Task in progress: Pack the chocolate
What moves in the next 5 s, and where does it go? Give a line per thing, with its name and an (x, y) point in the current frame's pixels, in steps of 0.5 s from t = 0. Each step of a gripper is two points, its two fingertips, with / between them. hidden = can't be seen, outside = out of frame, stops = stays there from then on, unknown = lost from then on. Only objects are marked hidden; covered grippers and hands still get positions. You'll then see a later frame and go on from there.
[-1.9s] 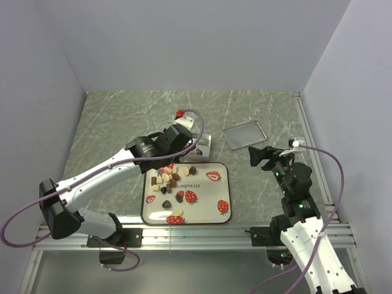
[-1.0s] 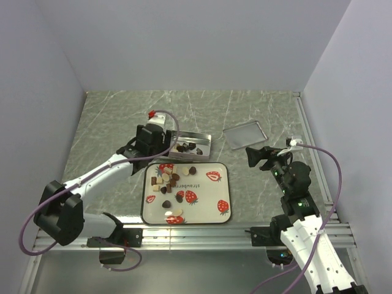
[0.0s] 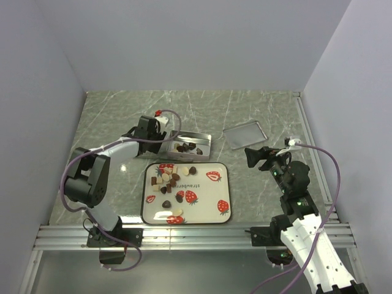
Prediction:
open rectangular tin box: (190, 146) (191, 140) (192, 136) stops
metal tongs: (160, 153) (158, 150) (156, 147) (147, 144) (127, 144) stops
robot's left gripper: (149, 143)/(157, 147) (150, 145)/(152, 146) (153, 141)/(154, 142) (141, 142)/(142, 142) (118, 149)/(119, 149) (104, 150)/(124, 145) (116, 118)/(136, 113) (122, 112)/(142, 107) (123, 113)/(143, 108) (123, 113)/(144, 109) (117, 112)/(139, 107)
robot's right gripper: (246, 148)/(263, 148) (246, 148)/(263, 148) (245, 149)/(262, 148) (245, 149)/(262, 148) (244, 148)/(261, 148) (244, 148)/(261, 148) (237, 146)/(254, 146) (222, 125)/(238, 125) (219, 127)/(231, 127) (221, 134)/(230, 134) (222, 139)/(225, 139)

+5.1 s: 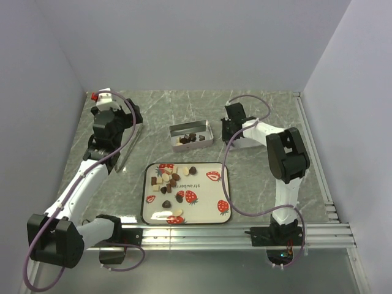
blue bunny tin lid: (246, 135) (246, 140) (232, 113) (220, 113) (208, 113) (196, 113) (195, 117) (194, 121) (187, 126) (187, 127) (189, 116)
robot's left gripper: (116, 112)/(137, 107) (120, 110)/(141, 106) (131, 110)/(151, 110) (148, 106)/(164, 118) (156, 104)/(165, 124) (165, 108)/(166, 125) (179, 100)/(173, 117) (185, 101)/(177, 122) (191, 116)/(185, 127) (189, 121)/(184, 132) (187, 114)/(183, 125)
robot's right gripper: (224, 140)/(224, 140) (226, 138)/(226, 138) (216, 113)/(216, 113) (203, 115)/(203, 115) (204, 126)/(204, 126) (216, 129)/(216, 129) (221, 142)/(221, 142) (218, 143)/(218, 143) (212, 140)/(212, 140) (216, 136)/(208, 121) (218, 117)/(217, 97)

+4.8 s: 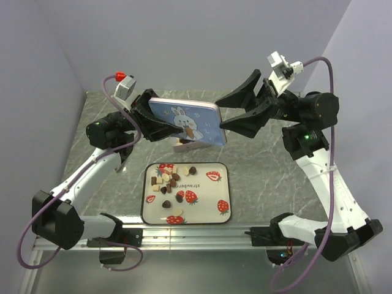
blue bunny tin lid: (189, 121) (190, 107) (193, 97) (195, 99) (197, 97) (197, 93) (202, 103) (204, 115) (203, 122) (203, 125) (204, 126)
robot's left gripper: (188, 118)/(183, 129) (188, 107)/(186, 119) (190, 102)/(189, 111) (193, 104)/(193, 111) (188, 101)/(190, 112) (167, 101)/(176, 110) (157, 106)/(170, 111) (157, 115)/(171, 118) (166, 124)/(179, 126) (171, 127)/(184, 129) (175, 129)/(187, 131)
robot's right gripper: (219, 123)/(215, 103) (212, 113)/(214, 96) (209, 115)/(211, 101) (211, 109)/(212, 107) (210, 109)/(211, 107) (211, 101)/(212, 99) (211, 112)/(212, 111) (211, 119)/(212, 119) (211, 124)/(212, 125) (212, 127)/(213, 128) (212, 128)/(216, 130)

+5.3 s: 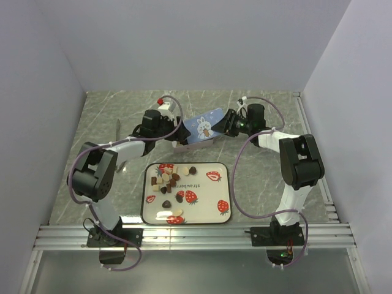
blue bunny tin lid: (204, 126) (205, 127) (205, 128) (205, 127) (204, 127) (203, 128) (202, 128) (202, 131) (201, 132) stops
robot's right gripper: (212, 128)/(217, 130) (213, 130)/(219, 133) (213, 131)/(219, 134) (212, 131)/(218, 134) (211, 130)/(217, 132) (210, 127)/(216, 129) (209, 131)/(215, 133) (208, 135)/(214, 138) (207, 134)/(216, 137) stops

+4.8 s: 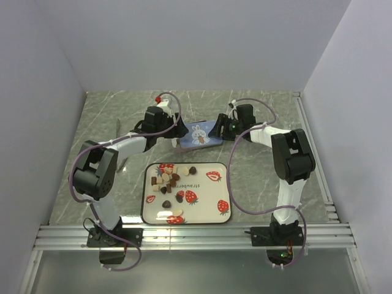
blue bunny tin lid: (200, 135) (198, 134) (196, 134) (194, 133) (192, 132) (191, 132) (190, 132) stops
robot's left gripper: (176, 131)/(188, 131) (169, 131)/(183, 131) (167, 132)/(181, 132) (167, 138)/(181, 138) (168, 137)/(182, 137) (168, 139)/(181, 138) (167, 141)/(181, 140) stops
robot's right gripper: (208, 135)/(217, 138) (206, 132)/(216, 134) (205, 131)/(214, 134) (202, 129)/(211, 131) (201, 131)/(210, 133) (199, 132)/(209, 134) (198, 134)/(208, 135) (198, 132)/(210, 133) (198, 131)/(210, 132) (195, 133)/(207, 132) (194, 133)/(207, 132)

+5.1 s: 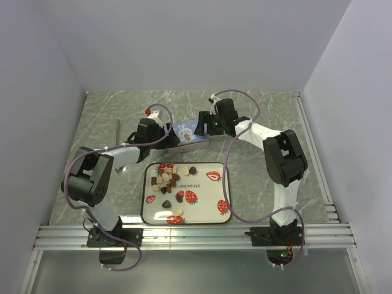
robot's left gripper: (166, 142)/(179, 141) (165, 144)/(179, 143) (165, 145)/(179, 143) (162, 143)/(177, 141) (163, 142)/(177, 140) (164, 141)/(178, 139) (169, 137)/(182, 136) (171, 136)/(185, 135) (152, 126)/(169, 123) (118, 113)/(136, 106) (110, 118)/(130, 111)
robot's right gripper: (194, 133)/(207, 132) (196, 135)/(208, 134) (197, 136)/(209, 136) (198, 135)/(210, 134) (200, 133)/(213, 133) (202, 133)/(216, 133) (203, 133)/(216, 133) (205, 134)/(218, 134) (219, 118)/(234, 119) (239, 114)/(254, 117) (245, 109)/(261, 112)

